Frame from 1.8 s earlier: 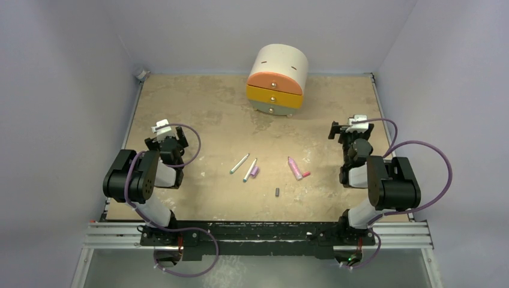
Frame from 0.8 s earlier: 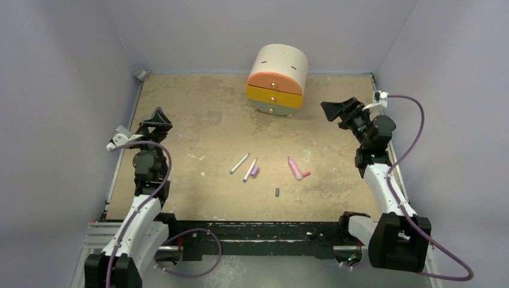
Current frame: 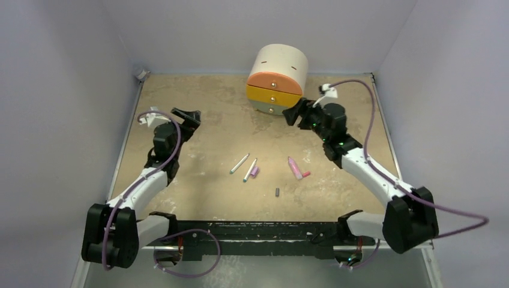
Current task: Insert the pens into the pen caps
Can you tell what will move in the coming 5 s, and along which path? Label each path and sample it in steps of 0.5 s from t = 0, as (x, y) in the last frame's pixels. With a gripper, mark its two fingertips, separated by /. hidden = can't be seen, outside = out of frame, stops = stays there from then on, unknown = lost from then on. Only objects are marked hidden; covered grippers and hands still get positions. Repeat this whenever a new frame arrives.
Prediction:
robot's left gripper: (188, 125)/(199, 112) (210, 139)/(228, 137) (219, 145)/(238, 149) (221, 136)/(240, 139) (217, 133)/(236, 136) (210, 136)/(230, 137) (206, 138)/(225, 138) (204, 139)/(223, 138) (204, 140)/(224, 139) (209, 139)/(228, 138) (225, 135)/(243, 136)
robot's right gripper: (284, 111)/(299, 112) (276, 137)/(277, 137) (290, 121)/(300, 122) (344, 114)/(366, 121) (335, 124)/(359, 126) (339, 122)/(362, 126) stops

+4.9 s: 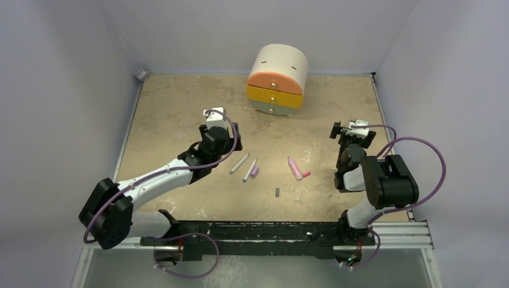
white pen: (239, 163) (239, 163) (239, 163) hidden hidden hidden hidden (255, 129) (261, 130) stops
robot's left gripper: (219, 137)/(239, 136) (222, 140)/(240, 145) (221, 146)/(236, 157) (228, 158)/(239, 167) (231, 165)/(240, 172) (237, 169)/(237, 169) (240, 153)/(241, 154) (253, 137)/(254, 137) (261, 132)/(262, 133) (263, 132)/(264, 133) (257, 124)/(268, 130)
robot's right gripper: (341, 120)/(365, 126) (340, 103)/(367, 106) (317, 117)/(321, 116) (308, 123)/(319, 121) (307, 123)/(320, 122) (307, 124)/(319, 123) (296, 131)/(307, 131) (272, 118)/(284, 114) (263, 114)/(274, 110) (262, 116)/(265, 115) (261, 115)/(261, 115)

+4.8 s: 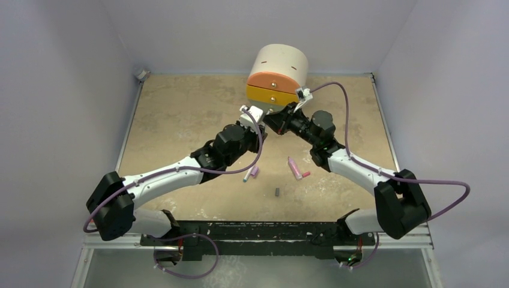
robot's left gripper: (259, 129)/(267, 133) (258, 123)/(268, 128) (261, 127)/(263, 128) (236, 119)/(238, 119) (237, 119)/(239, 119) (235, 123)/(237, 123) stops
robot's right gripper: (262, 115)/(262, 115) (258, 116)/(258, 116) (258, 120)/(264, 115) (277, 152)/(294, 153) (272, 186)/(284, 187) (274, 191)/(283, 192) (274, 188)/(283, 189) (274, 188)/(279, 188) stops

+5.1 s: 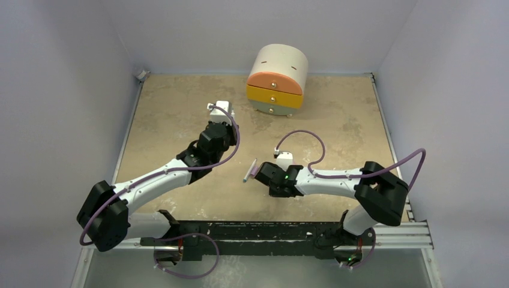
white pen: hidden (237, 125) (264, 139) (271, 140) (271, 138) (271, 138) (270, 138) (269, 138) (270, 137) stops
small grey pen cap: hidden hidden (277, 104) (271, 115) (274, 115) (274, 116) (274, 116) (273, 116) (273, 117) (275, 119) (276, 120)
robot's left gripper: (235, 125)/(237, 125) (240, 126)/(243, 127) (269, 141)/(271, 143) (277, 142)/(278, 143) (278, 140)/(278, 142) (278, 140)/(278, 142) (277, 140)/(277, 142) (276, 139)/(276, 141) (277, 138)/(278, 140) stops
robot's right gripper: (275, 190)/(277, 191) (277, 164)/(277, 164) (279, 103)/(279, 103) (272, 113)/(272, 113) (275, 112)/(275, 112) (274, 115)/(274, 115) (275, 114)/(275, 114) (274, 114)/(274, 114) (274, 117)/(274, 117) (274, 118)/(274, 118) (273, 122)/(275, 118)

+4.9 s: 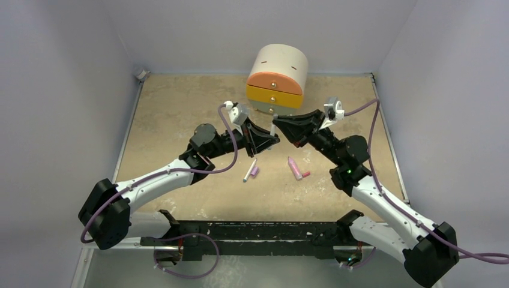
robot's right gripper: (274, 119)/(275, 118) (273, 129)/(279, 119) (272, 130)/(278, 119) (274, 132)/(282, 118) (277, 124)/(287, 110) (275, 99)/(285, 90) (274, 111)/(279, 105) (272, 115)/(277, 107) (273, 114)/(273, 114) (273, 115)/(273, 115) (269, 119)/(269, 118)

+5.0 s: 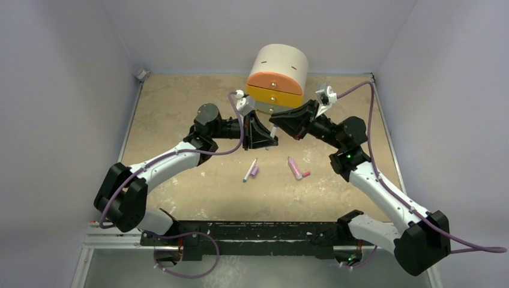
white pen: (272, 135) (272, 137) (272, 140) (270, 142) (268, 142) (267, 143) (266, 143) (261, 126) hidden hidden (224, 147)
small grey pen cap: (277, 123) (277, 125) (277, 128) (274, 130) (272, 130) (271, 131) (272, 130) (265, 116) hidden hidden hidden
robot's left gripper: (279, 140)/(279, 142) (278, 141)/(278, 143) (278, 144)/(278, 146) (276, 145)/(275, 147) (274, 145)/(274, 147) (273, 146)/(273, 148) (273, 148)/(272, 150) (270, 129)/(271, 131) (235, 135)/(237, 136) (219, 148)/(221, 148) (220, 149)/(225, 150)
robot's right gripper: (269, 119)/(269, 118) (270, 122)/(270, 122) (268, 126)/(268, 126) (265, 128)/(265, 128) (264, 130)/(264, 129) (263, 132)/(263, 131) (266, 134)/(267, 132) (270, 143)/(273, 137) (279, 142)/(284, 140) (275, 146)/(280, 144) (274, 147)/(280, 145)

